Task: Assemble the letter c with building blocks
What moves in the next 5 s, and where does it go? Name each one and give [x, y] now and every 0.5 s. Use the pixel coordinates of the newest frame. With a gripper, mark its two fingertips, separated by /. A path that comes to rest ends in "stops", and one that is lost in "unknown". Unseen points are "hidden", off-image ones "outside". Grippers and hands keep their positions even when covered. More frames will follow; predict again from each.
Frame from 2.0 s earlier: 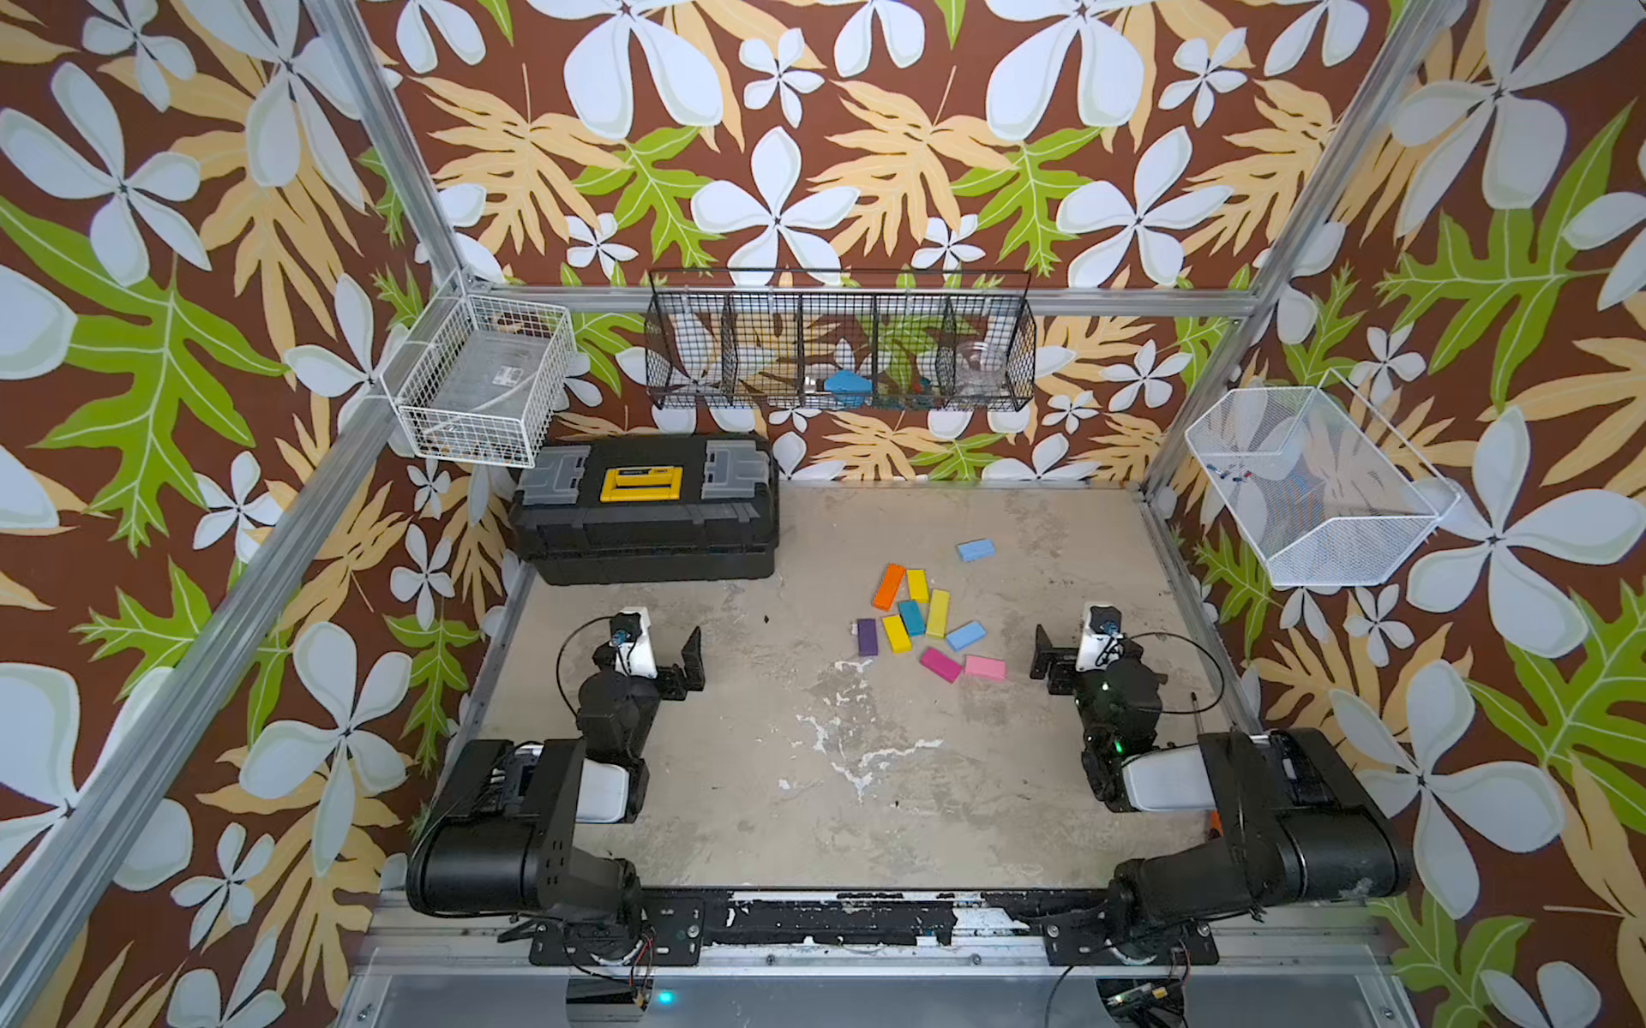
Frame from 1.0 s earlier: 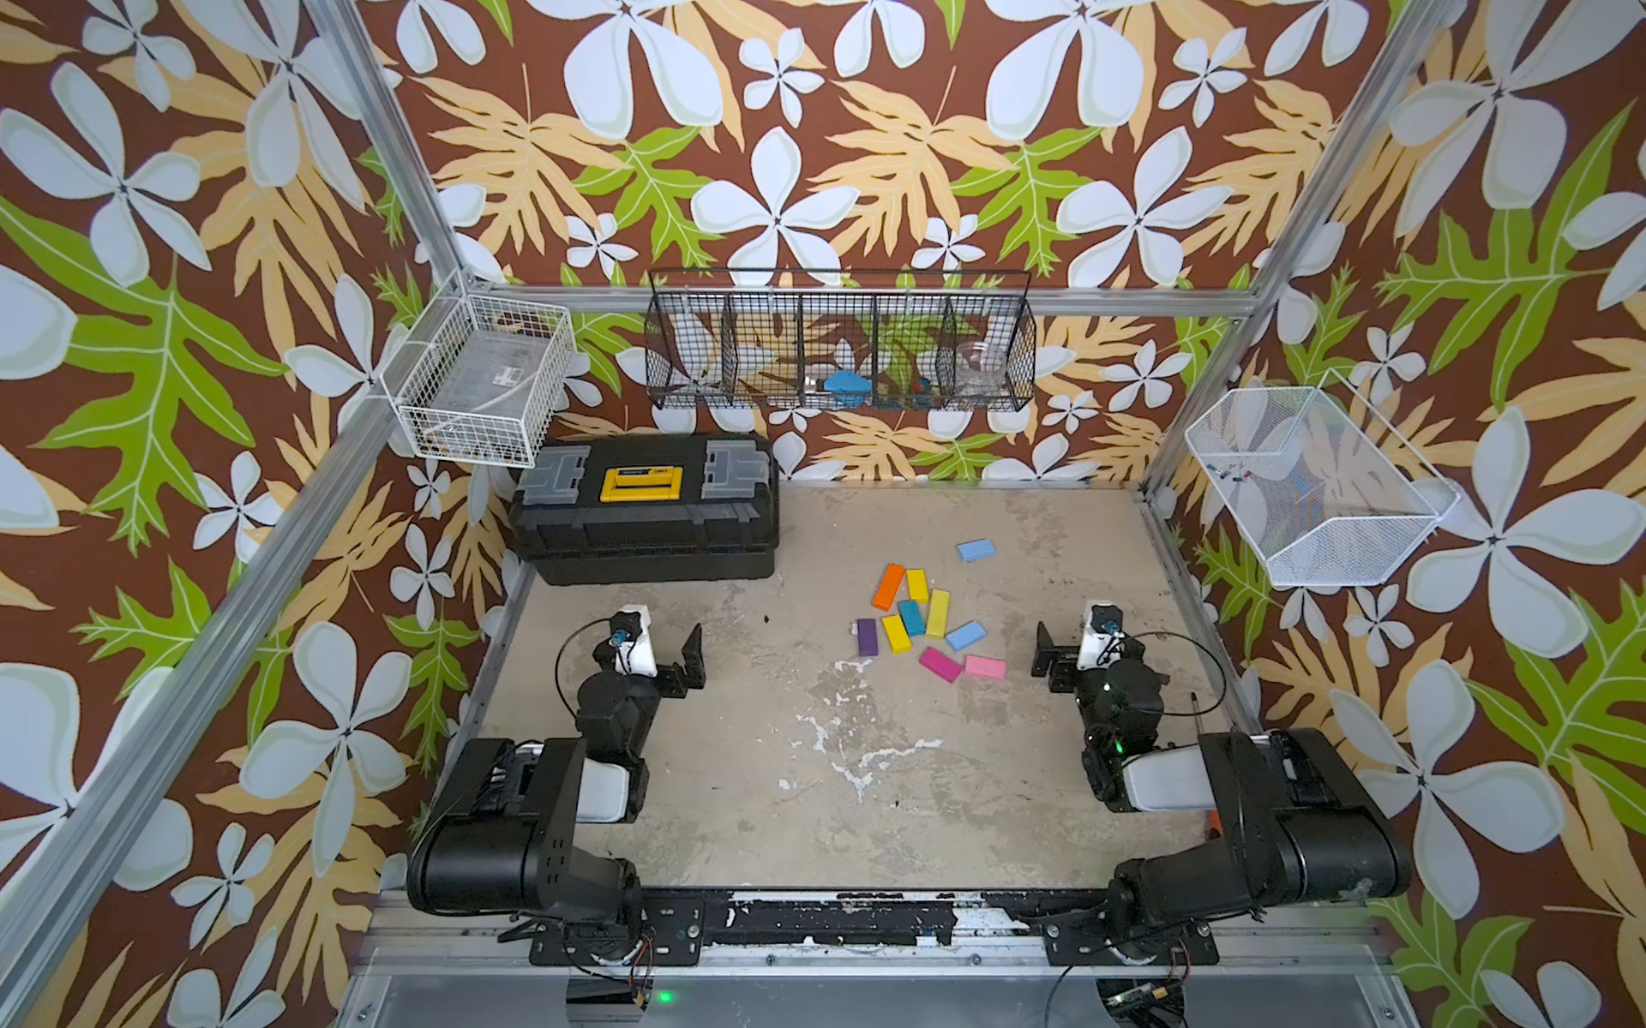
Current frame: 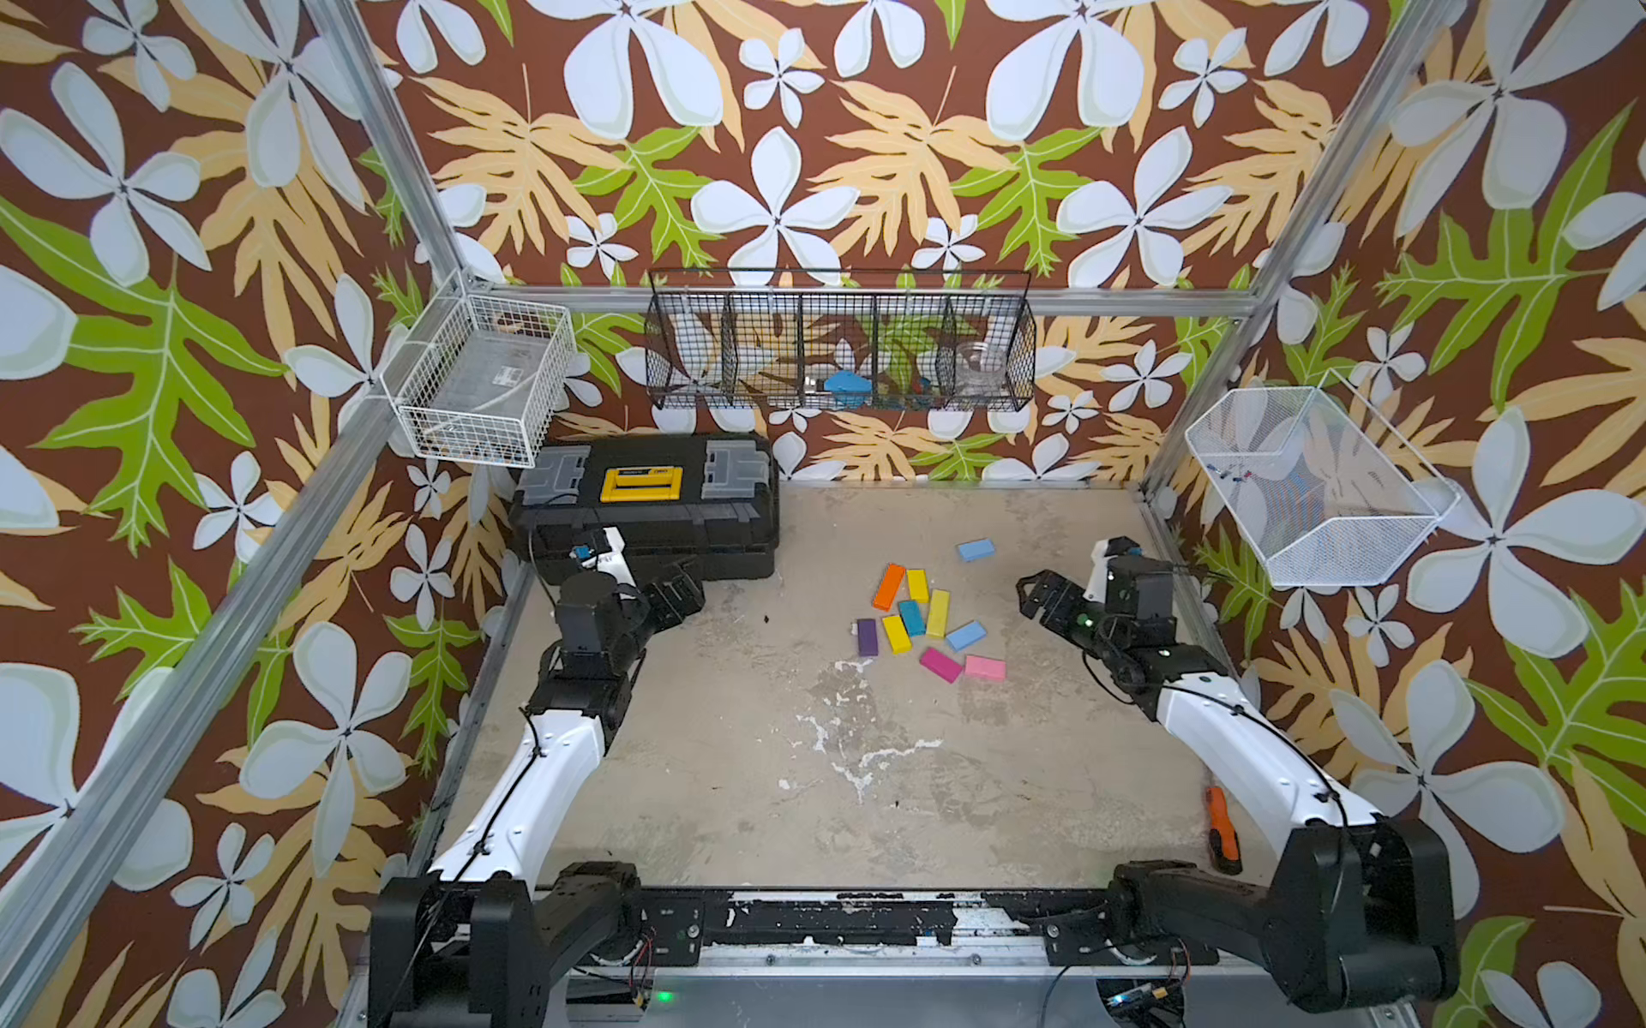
robot's left gripper: [646, 583]/[698, 561] [682, 595]/[732, 574] [688, 590]/[737, 567] [690, 595]/[739, 572] stops
robot's right gripper: [1018, 584]/[1064, 611] [946, 629]/[996, 644] [953, 638]/[1003, 653] [968, 650]/[1011, 660] [965, 659]/[1009, 668] [962, 664]/[1007, 671] [971, 666]/[1008, 671] [976, 680]/[1013, 685] [970, 686]/[1011, 691] [962, 653]/[1009, 659] [925, 647]/[966, 672]

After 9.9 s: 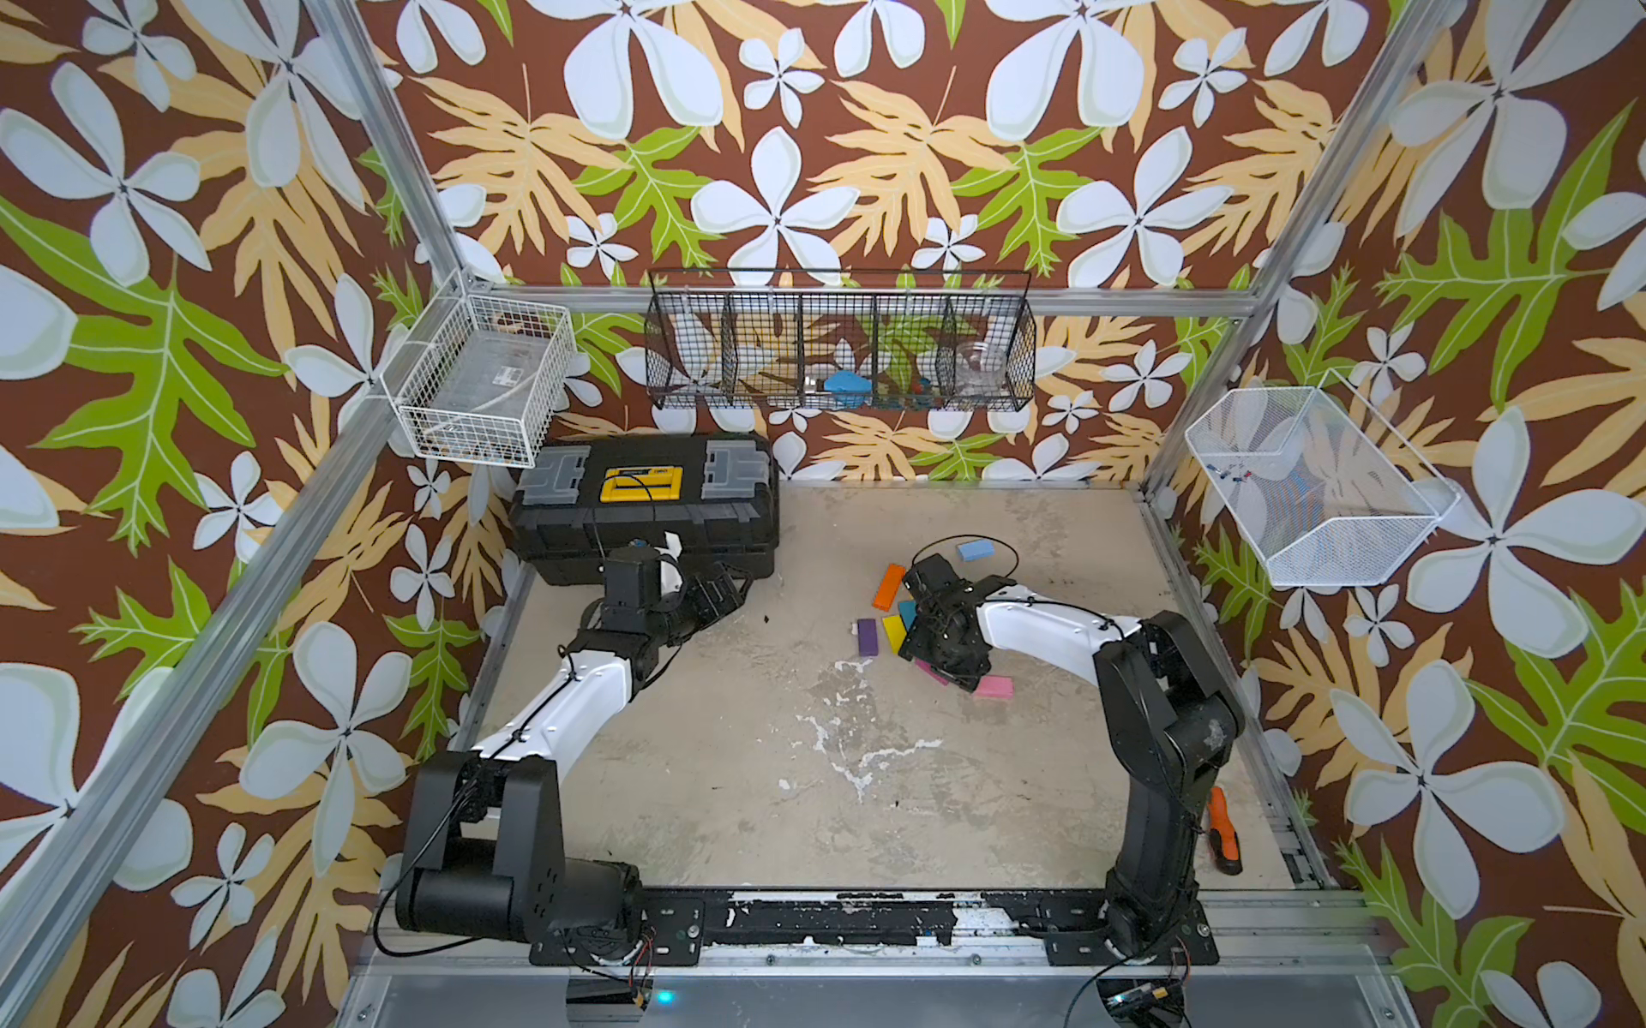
robot's left gripper: [709, 605]/[751, 577] [709, 603]/[751, 576] [715, 608]/[757, 581] [747, 609]/[791, 584] [762, 610]/[805, 585] [783, 612]/[826, 588] [804, 619]/[848, 596] stops
robot's right gripper: [913, 657]/[955, 678] [920, 659]/[951, 674] [918, 661]/[953, 667] [926, 679]/[962, 681] [922, 681]/[965, 682] [943, 655]/[994, 664] [960, 672]/[1011, 689] [954, 671]/[1003, 689] [950, 666]/[999, 684] [951, 654]/[999, 671] [929, 637]/[978, 649]

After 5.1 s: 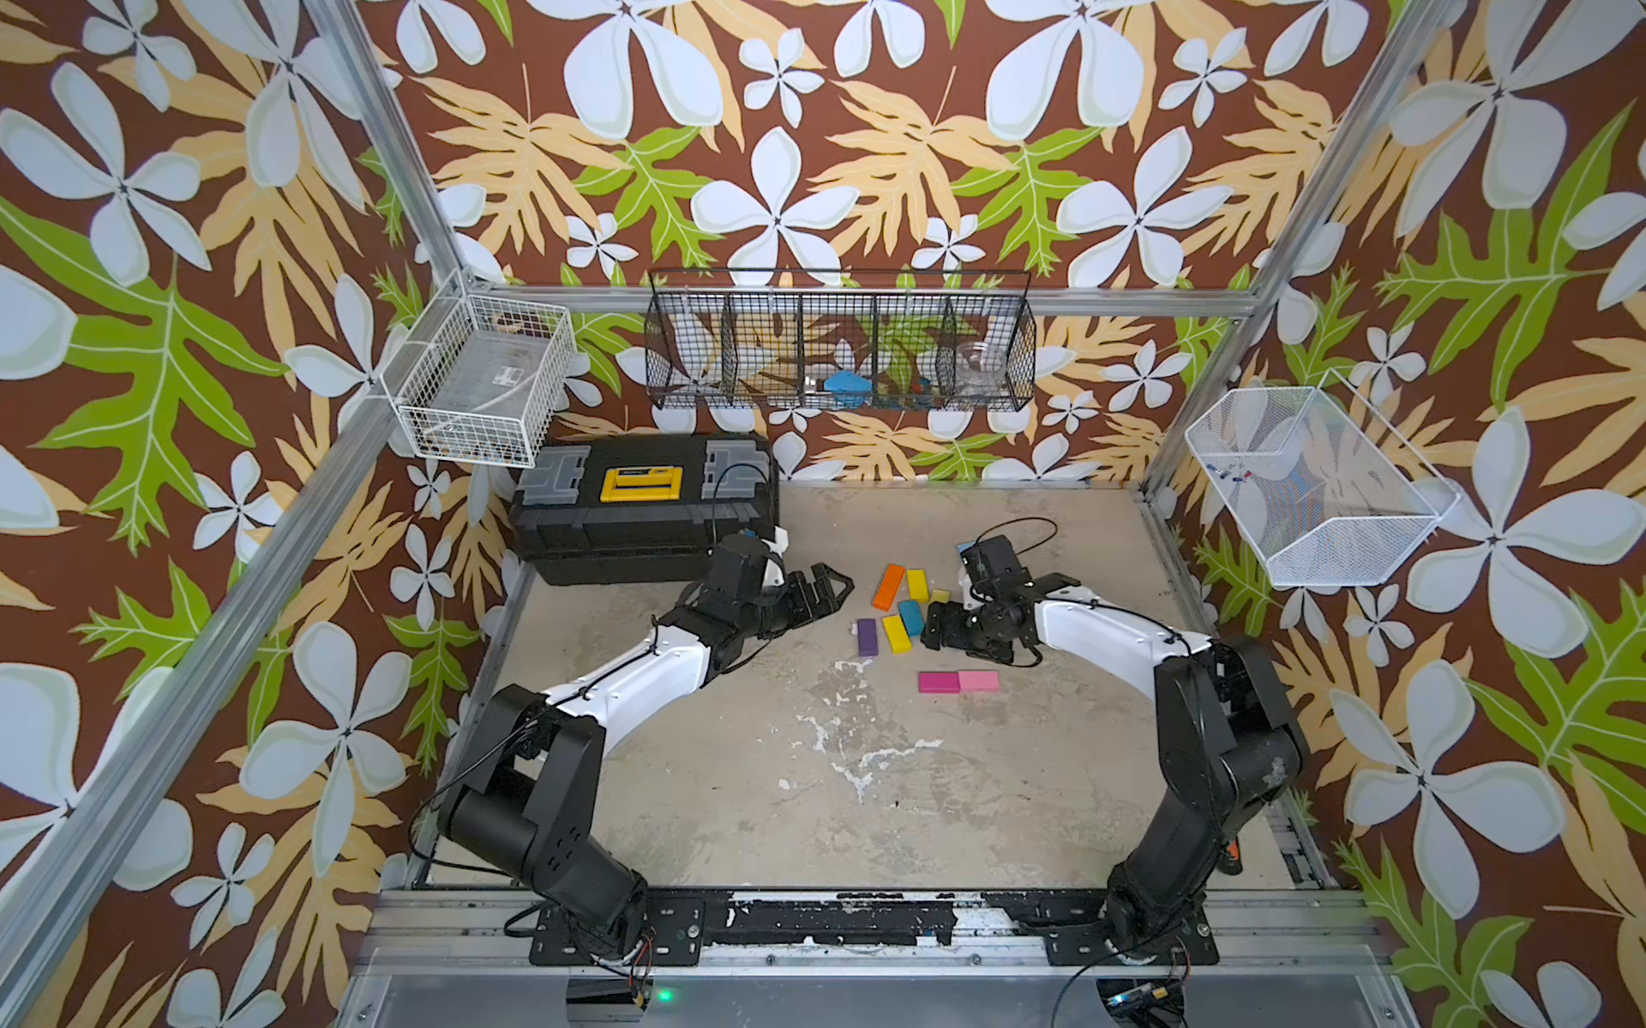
robot's left gripper: [807, 605]/[852, 584] [793, 601]/[837, 579] [792, 605]/[837, 583] [792, 607]/[837, 585] [792, 607]/[836, 585] [792, 607]/[836, 585] [791, 607]/[835, 585] [791, 608]/[835, 586] [775, 595]/[819, 571] [761, 588]/[806, 564] [761, 596]/[805, 572]
robot's right gripper: [923, 638]/[971, 649] [914, 652]/[962, 661] [916, 657]/[964, 666] [936, 647]/[986, 659] [949, 667]/[1001, 679] [950, 671]/[1002, 683] [947, 669]/[997, 682] [946, 671]/[996, 684] [938, 623]/[986, 636] [926, 592]/[964, 601] [921, 605]/[955, 610]

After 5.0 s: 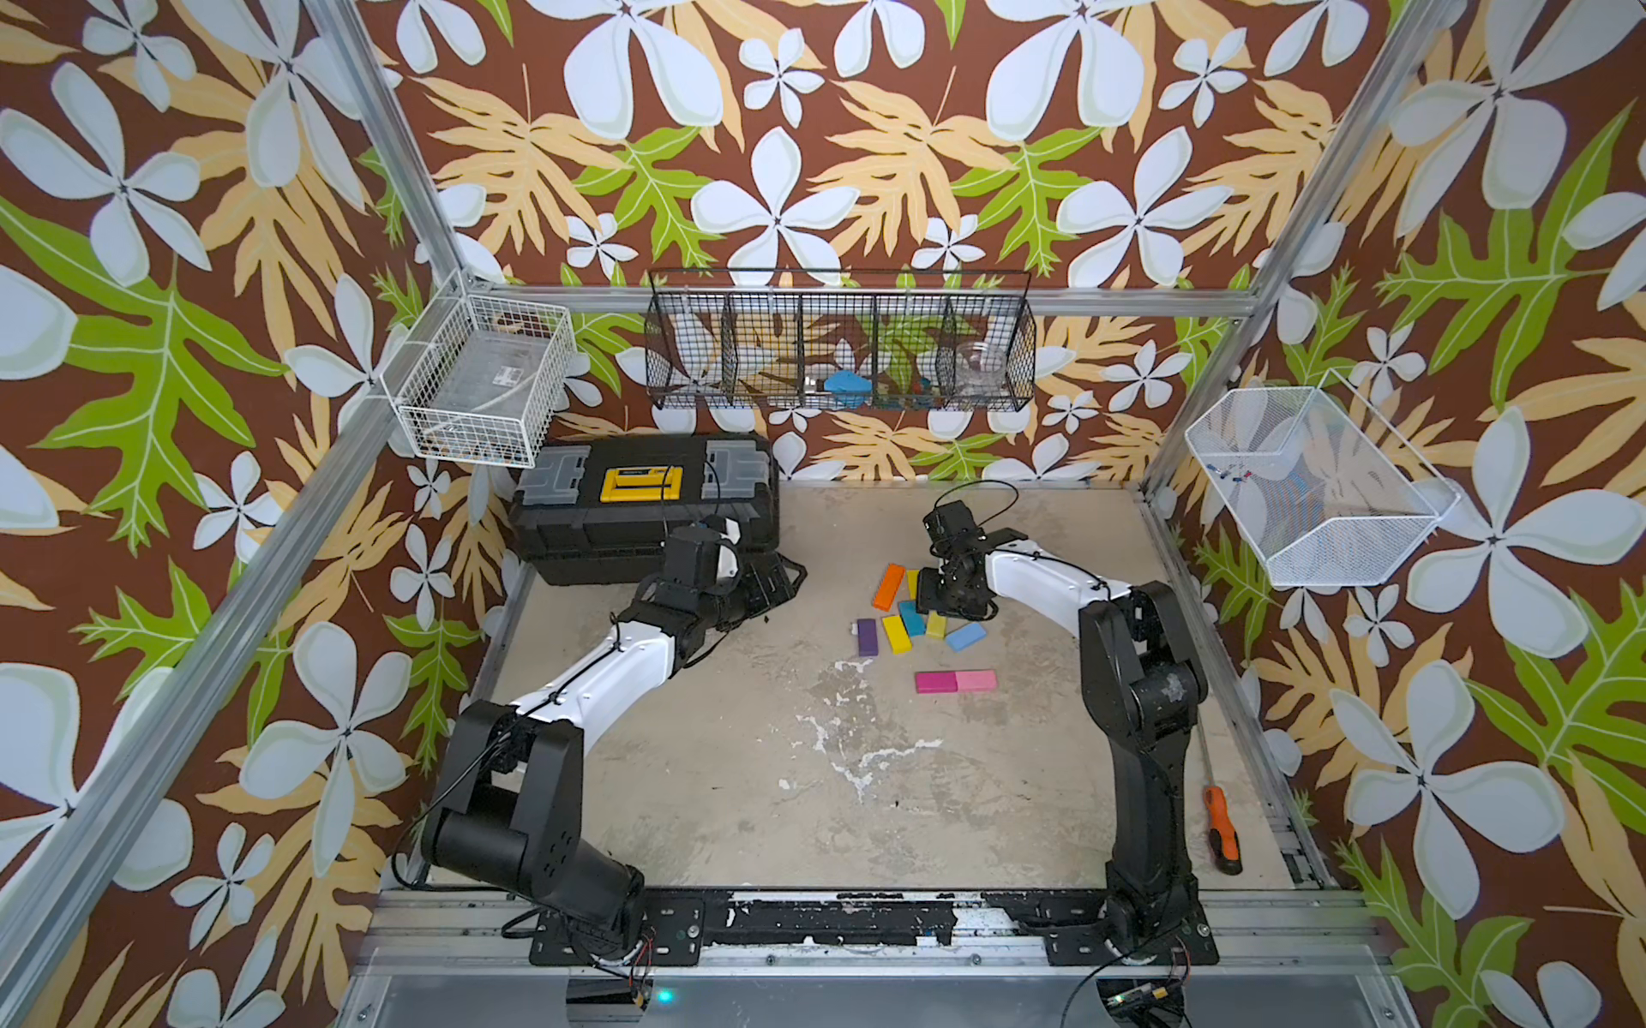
long yellow block: [936, 612] [938, 606] [941, 612] [942, 672] [944, 736] [942, 743] hidden hidden hidden hidden hidden
robot's right gripper: [921, 605]/[955, 610] [934, 612]/[945, 613] [932, 582]/[948, 584] [934, 681]/[950, 681] [927, 733]/[944, 731] [926, 738]/[943, 737] [918, 736]/[949, 735] [918, 731]/[958, 731] [922, 747]/[954, 745] stops

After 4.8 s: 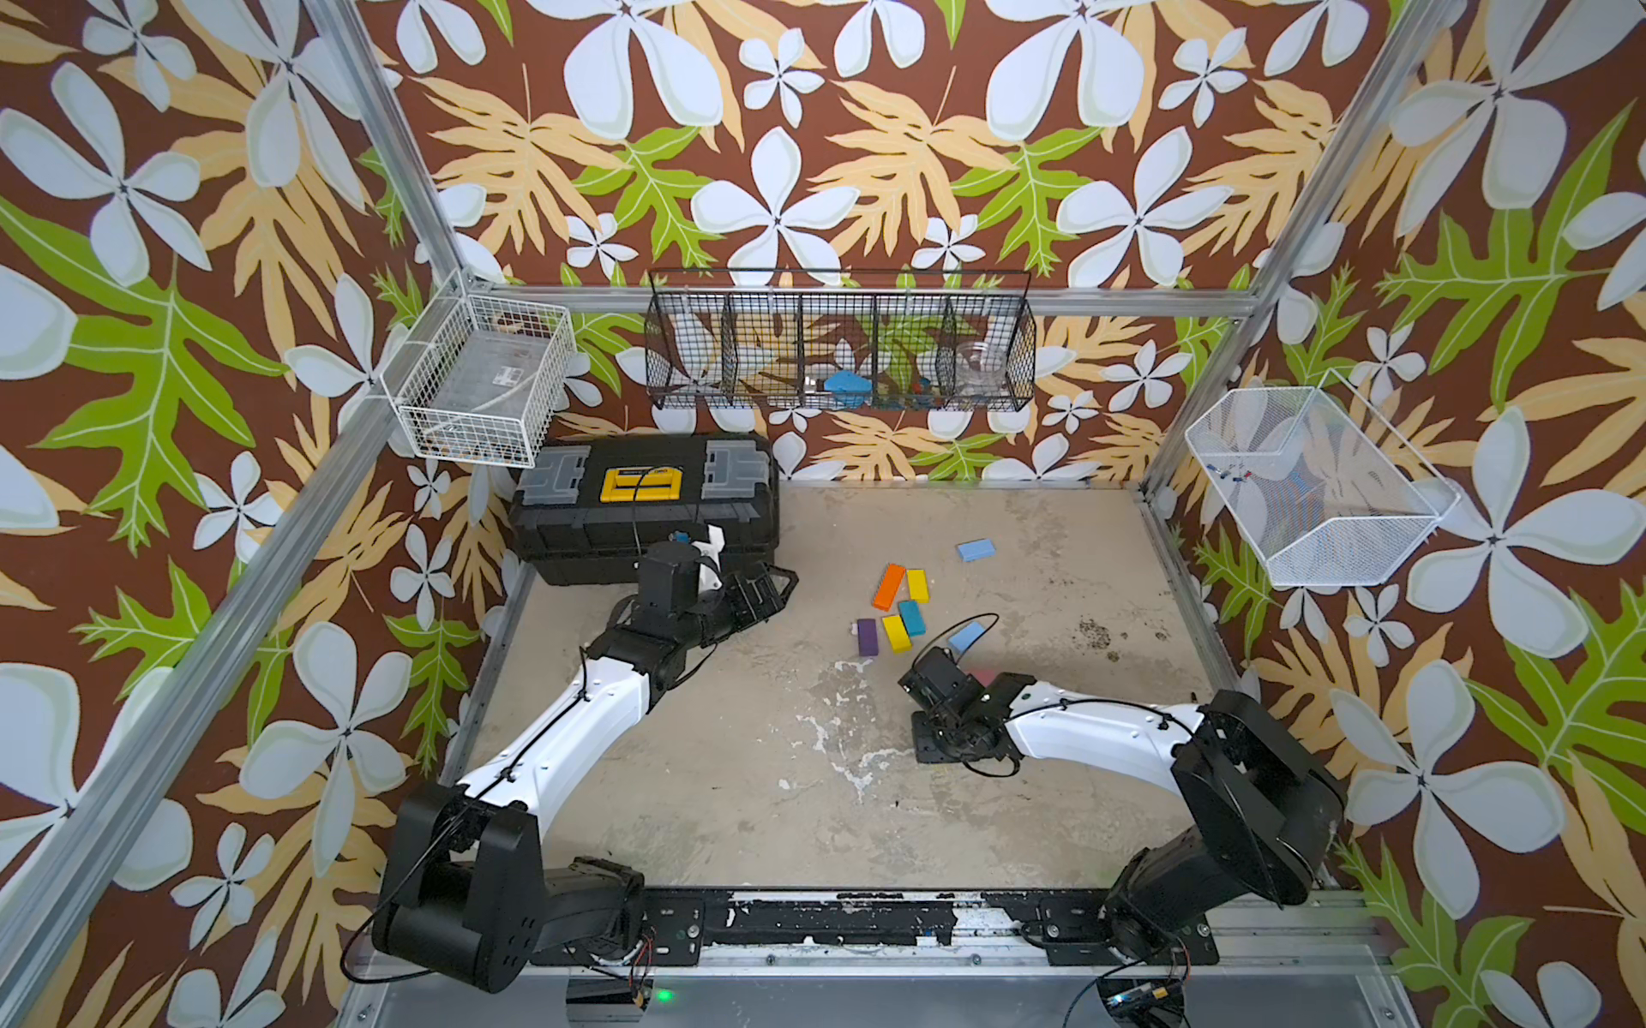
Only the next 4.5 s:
robot's right gripper: [924, 744]/[944, 743] [922, 740]/[943, 739] [910, 720]/[947, 719] [916, 736]/[953, 734] [922, 735]/[944, 734] [925, 730]/[944, 729] [923, 728]/[945, 727] [910, 708]/[947, 708] [915, 730]/[959, 729] [909, 759]/[954, 757]

